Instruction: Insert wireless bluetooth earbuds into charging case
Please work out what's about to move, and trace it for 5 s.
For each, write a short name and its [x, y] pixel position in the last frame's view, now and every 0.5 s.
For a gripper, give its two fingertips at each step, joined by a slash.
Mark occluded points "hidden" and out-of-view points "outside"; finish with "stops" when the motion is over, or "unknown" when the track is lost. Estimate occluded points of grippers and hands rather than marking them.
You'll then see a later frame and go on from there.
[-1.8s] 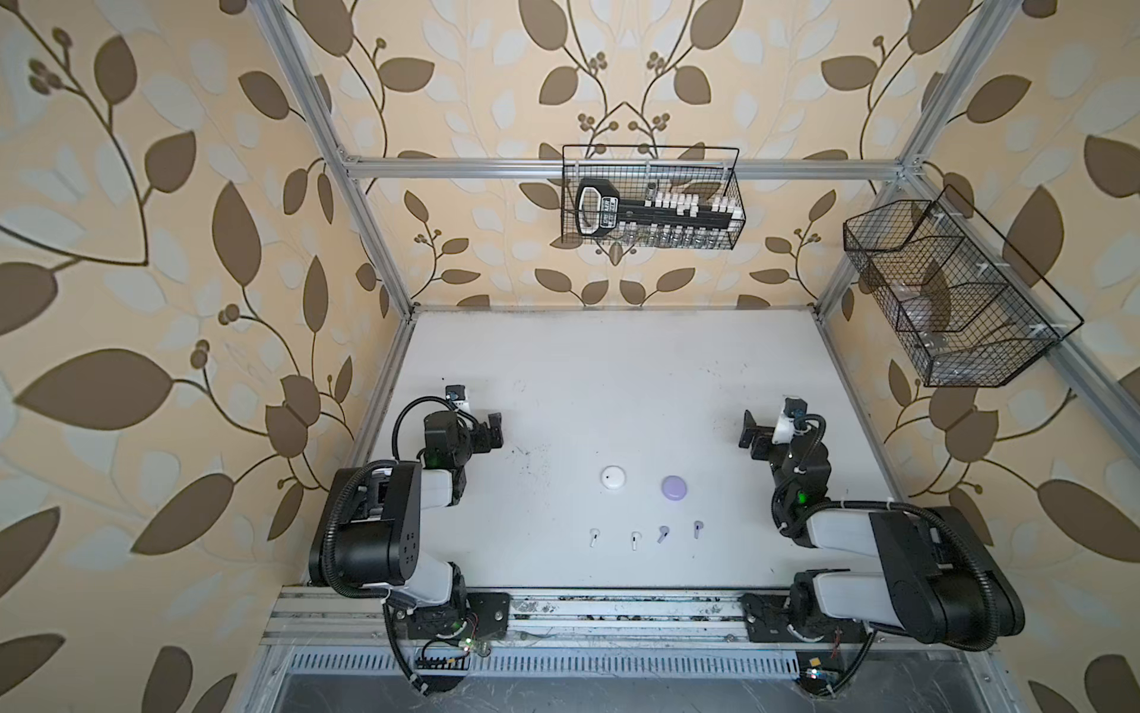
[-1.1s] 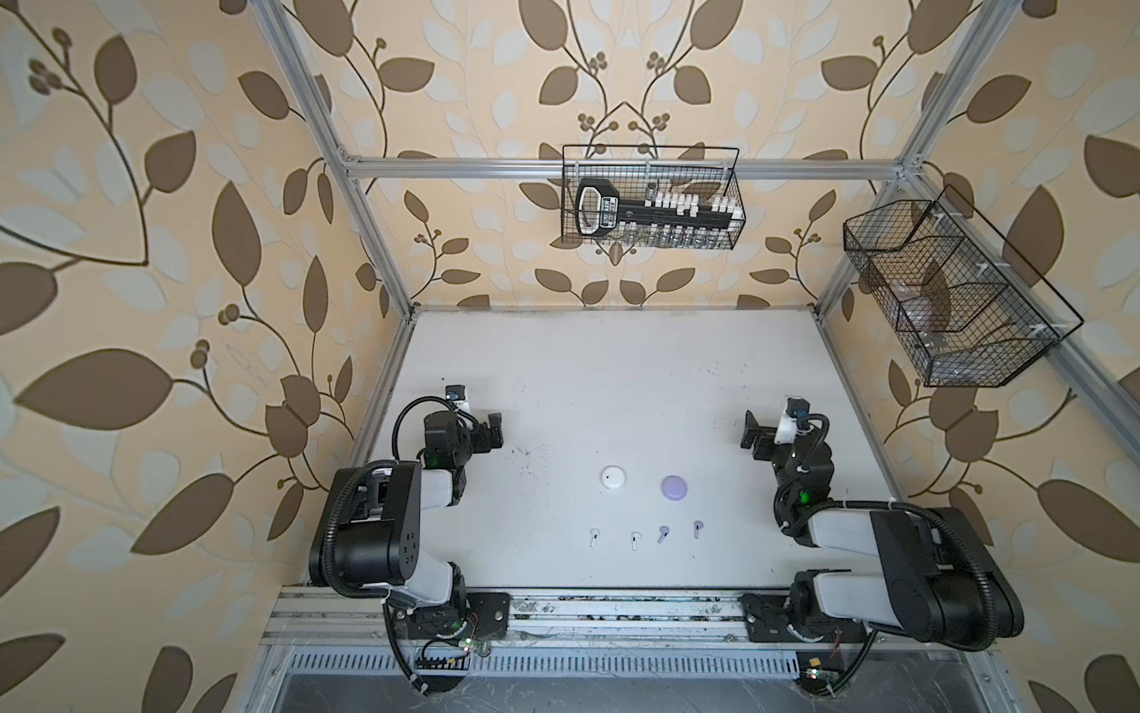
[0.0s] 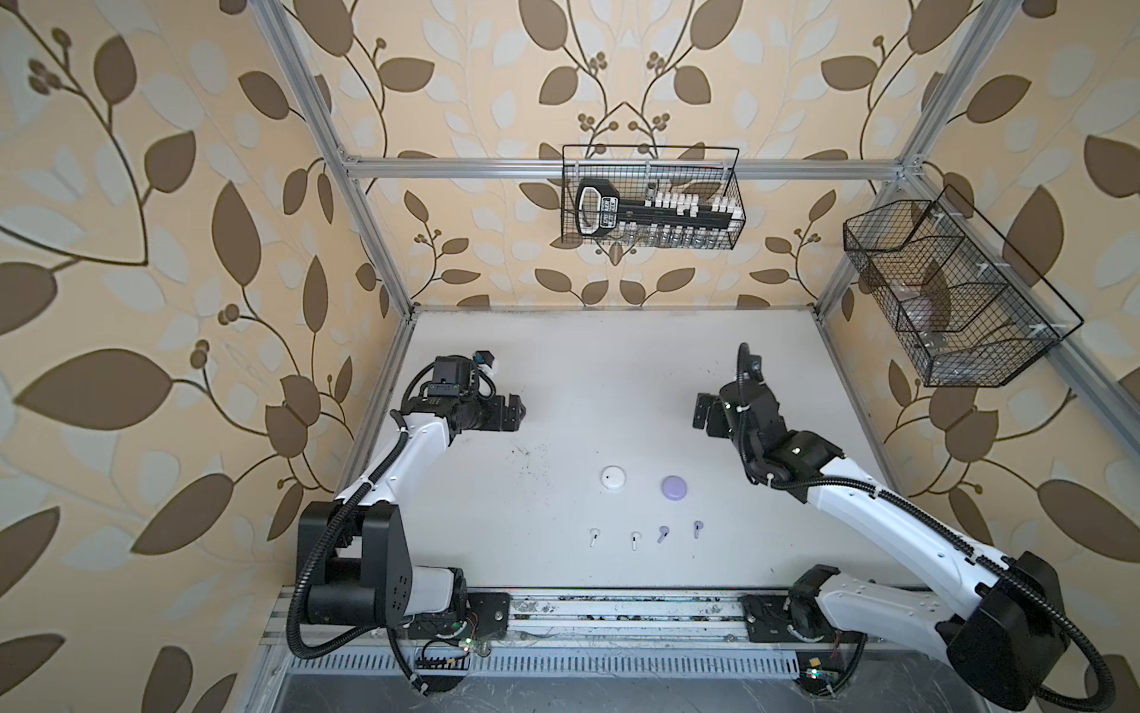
purple charging case: [673, 487] hidden hidden hidden hidden hidden hidden hidden hidden hidden [634, 492]
robot's left gripper: [484, 410]/[523, 411] [518, 443]/[552, 456] [520, 444]/[553, 458] [518, 442]/[552, 456] [517, 441]/[551, 455] [516, 441]/[551, 455] [516, 441]/[551, 455] [516, 441]/[551, 455] [516, 441]/[551, 455] [516, 441]/[551, 455] [526, 443]/[557, 455]
robot's right gripper: [701, 397]/[749, 402] [664, 474]/[705, 470] [653, 487]/[692, 490] [650, 491]/[687, 494] [650, 488]/[683, 489] [652, 487]/[683, 488] [655, 488]/[683, 488] [655, 489]/[681, 489] [656, 488]/[680, 489] [653, 488]/[674, 487] [625, 490]/[645, 479]

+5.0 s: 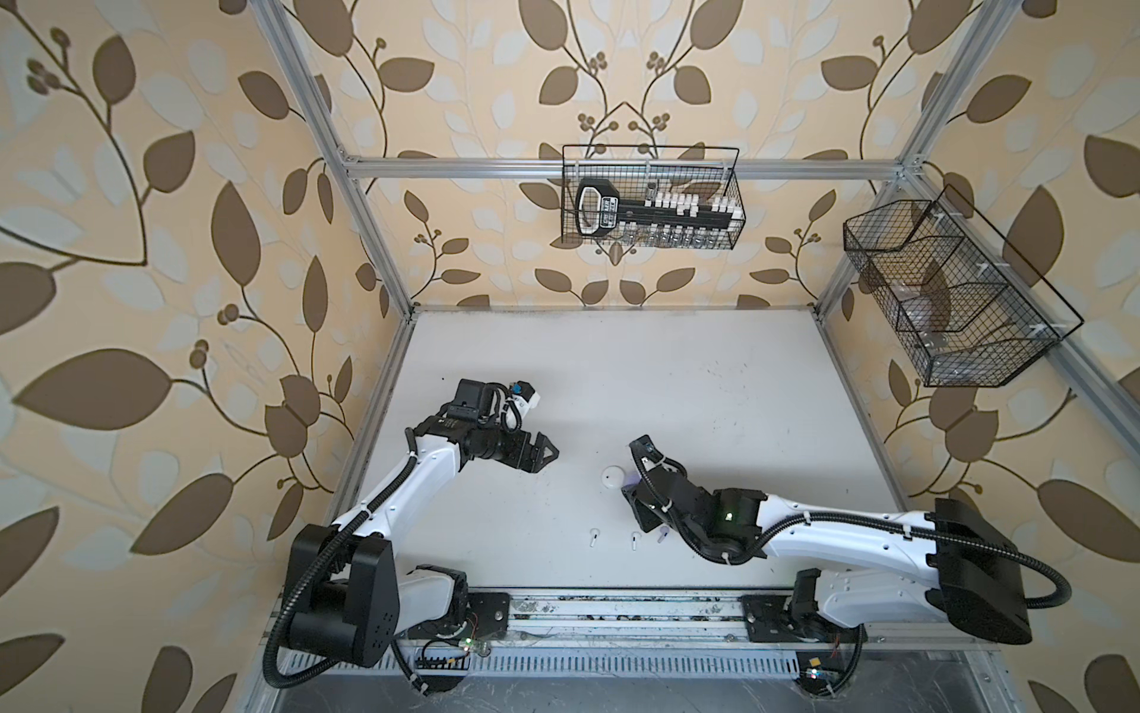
purple charging case: [634, 492] [613, 492] [596, 489] [587, 488] [585, 488] [582, 487] [580, 487] [578, 487] [577, 487] [579, 488] [587, 474]
robot's left gripper: [526, 443]/[557, 455] [552, 452]/[579, 465] [565, 463]/[584, 472] [575, 473]/[585, 481] [578, 478]/[586, 484] stops
robot's right gripper: [625, 490]/[645, 479] [606, 498]/[624, 482] [584, 492]/[602, 476] [577, 489]/[595, 472] [576, 490]/[594, 473] [574, 490]/[591, 472] [571, 490]/[589, 472] [570, 490]/[588, 472] [570, 491]/[588, 473] [565, 495]/[594, 465] [578, 503]/[611, 471]

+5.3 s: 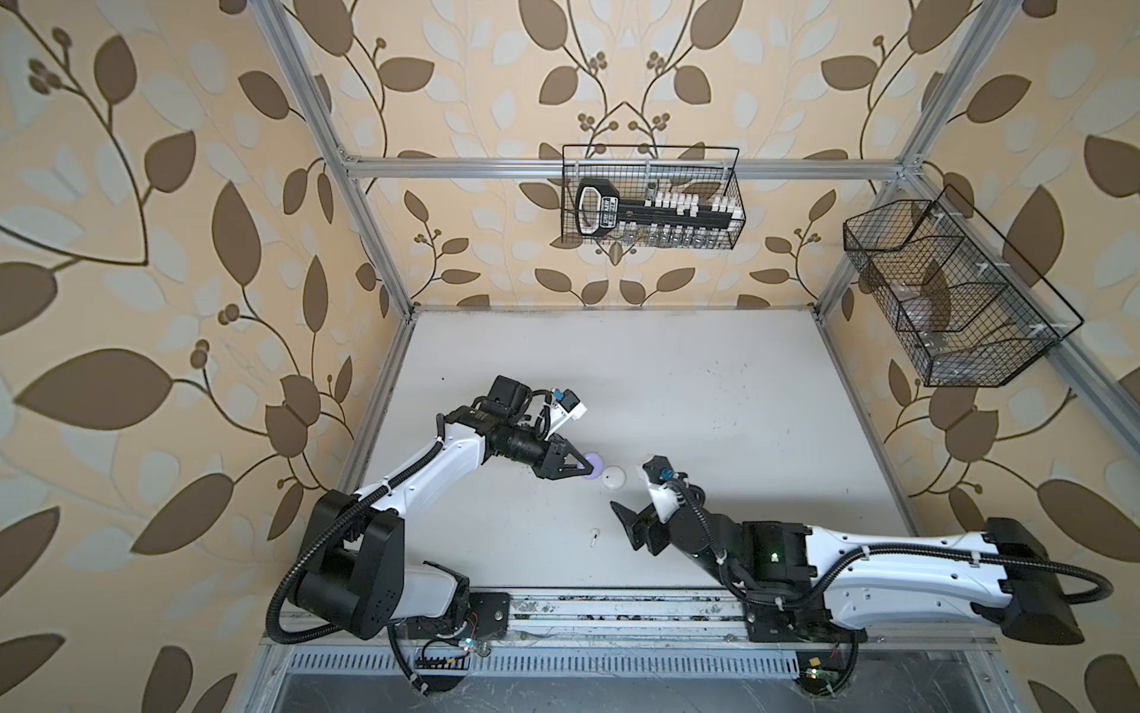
purple charging case: [591, 465] [602, 469] [609, 474] [618, 477] [622, 479] [624, 482] [627, 487] [627, 489] stops
robot's left gripper: [589, 467]/[592, 471] [613, 485]/[616, 490] [611, 481]/[614, 488] [613, 477]/[616, 485] [620, 476]/[622, 483] [621, 478]/[622, 485] [627, 488]/[627, 495] [627, 493]/[626, 500] [626, 497]/[626, 504] stops
robot's right gripper: [612, 504]/[647, 477] [649, 493]/[687, 479] [636, 502]/[667, 491] [632, 492]/[651, 483] [635, 490]/[649, 480] [631, 493]/[644, 481] [632, 495]/[639, 485] [633, 496]/[636, 491] stops

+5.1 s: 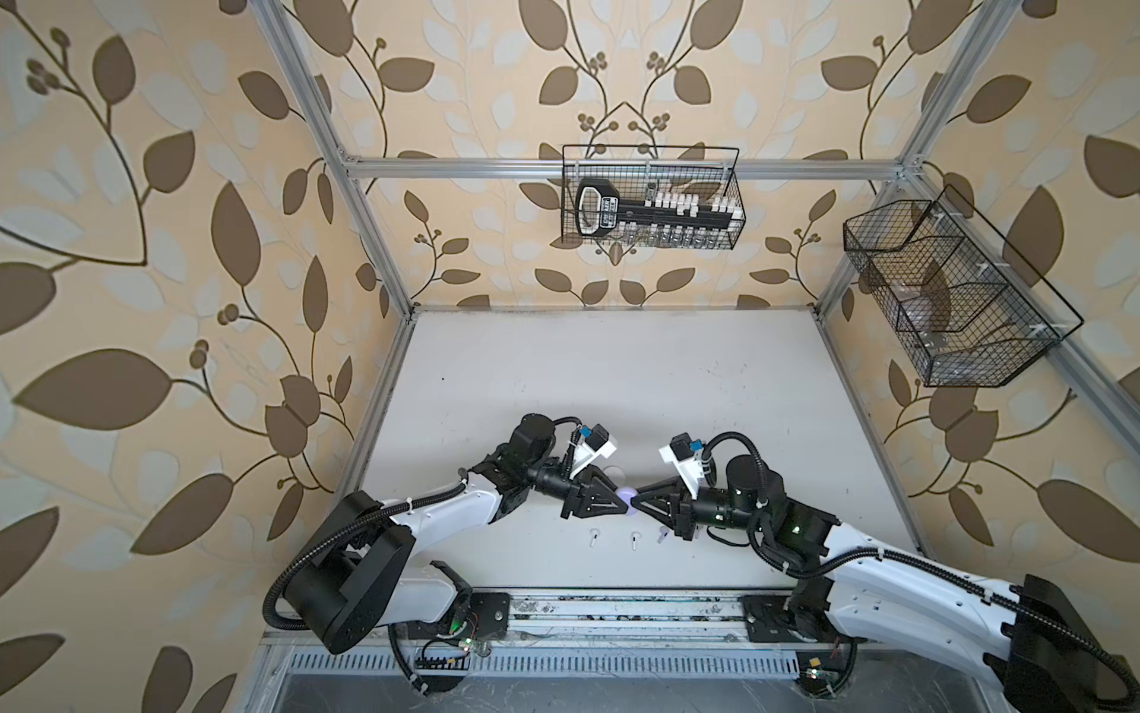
purple charging case: [627, 497] [627, 497] [620, 494] [619, 486] [618, 479] [619, 475] [620, 472] [618, 472] [624, 483] [626, 491] [627, 496]
robot's left gripper: [628, 502]/[627, 509] [630, 494]/[630, 502] [620, 493]/[622, 501] [621, 475]/[623, 484] [621, 476]/[624, 484] [621, 477]/[623, 485] [620, 475]/[623, 484] [620, 477]/[622, 486] [624, 485]/[626, 494] [626, 498]/[627, 508] [625, 499]/[626, 509]
robot's right gripper: [633, 501]/[635, 497] [641, 490]/[657, 474] [645, 488]/[671, 479] [638, 496]/[663, 487] [631, 484]/[657, 478] [624, 481]/[649, 475] [631, 464]/[655, 461] [645, 471]/[669, 467] [678, 512]/[705, 508] [697, 523]/[718, 522] [693, 526]/[711, 526]

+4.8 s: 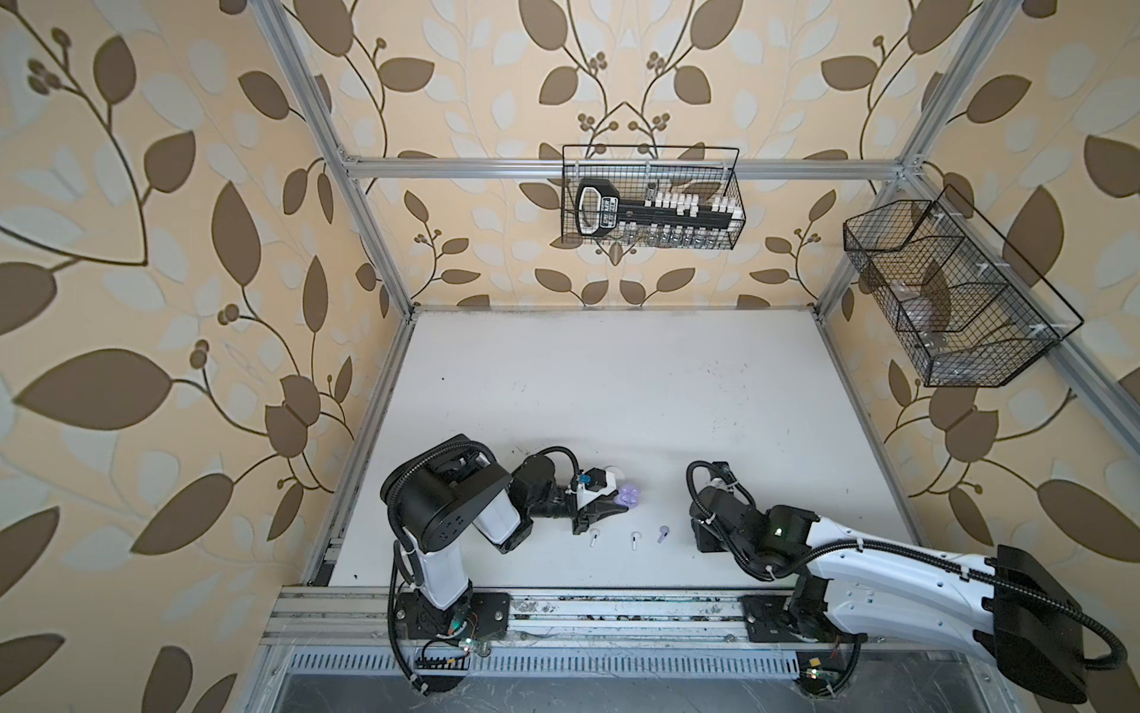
purple charging case: [627, 496] [627, 496] [627, 496] [627, 496] [627, 496] [626, 495] [625, 494] [625, 493] [624, 488] [619, 476] [614, 464]
robot's left gripper: [626, 499]/[627, 509] [625, 499]/[626, 509] [625, 499]/[626, 509] [625, 499]/[626, 509] [625, 499]/[626, 509] [625, 498]/[626, 508] [625, 498]/[626, 508] [625, 498]/[626, 508] [624, 493]/[625, 503] [618, 476]/[621, 485] [612, 466]/[616, 474]
robot's right gripper: [694, 524]/[714, 523] [692, 526]/[707, 526] [692, 524]/[705, 525] [690, 524]/[701, 524] [694, 527]/[706, 527] [694, 529]/[705, 529] [693, 528]/[702, 528] [689, 526]/[695, 526] [671, 501]/[676, 500] [656, 477]/[660, 477] [637, 463]/[641, 463]

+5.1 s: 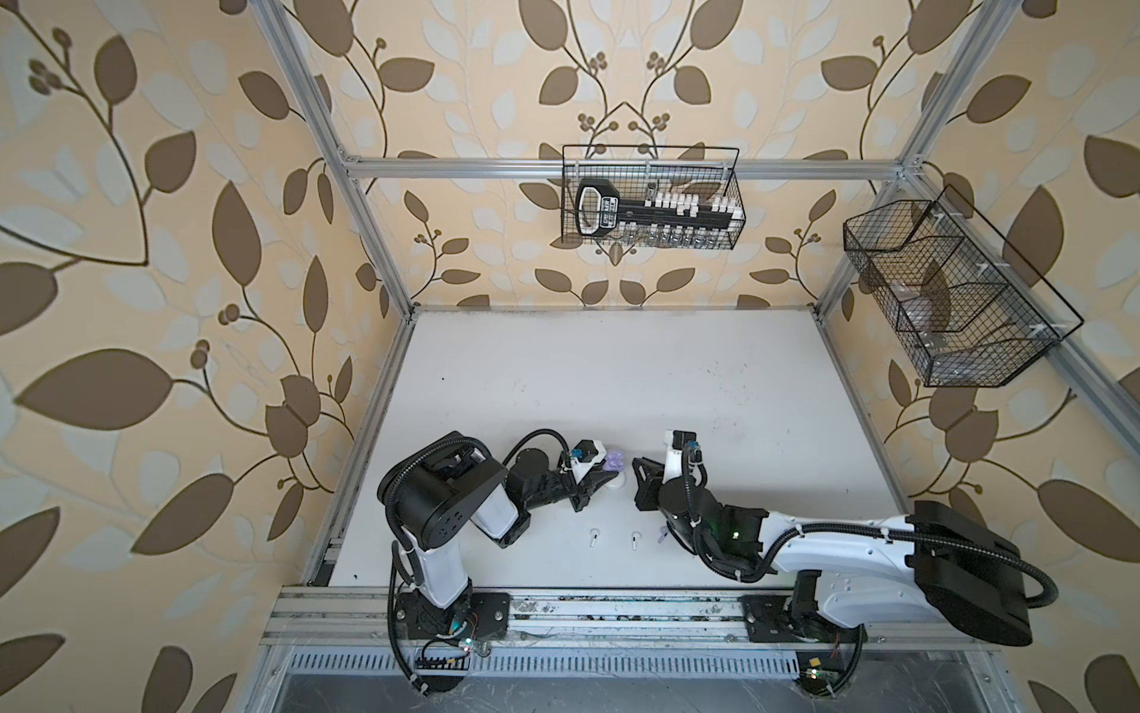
robot's right gripper: [636, 461]/[640, 461] [629, 456]/[633, 456] [619, 452]/[623, 453] [618, 450]/[622, 451] [617, 451]/[620, 451] [616, 453]/[620, 453] [616, 458]/[619, 459] [614, 459]/[622, 460] [619, 456]/[629, 458] [642, 466]/[657, 467] [656, 518]/[677, 517]

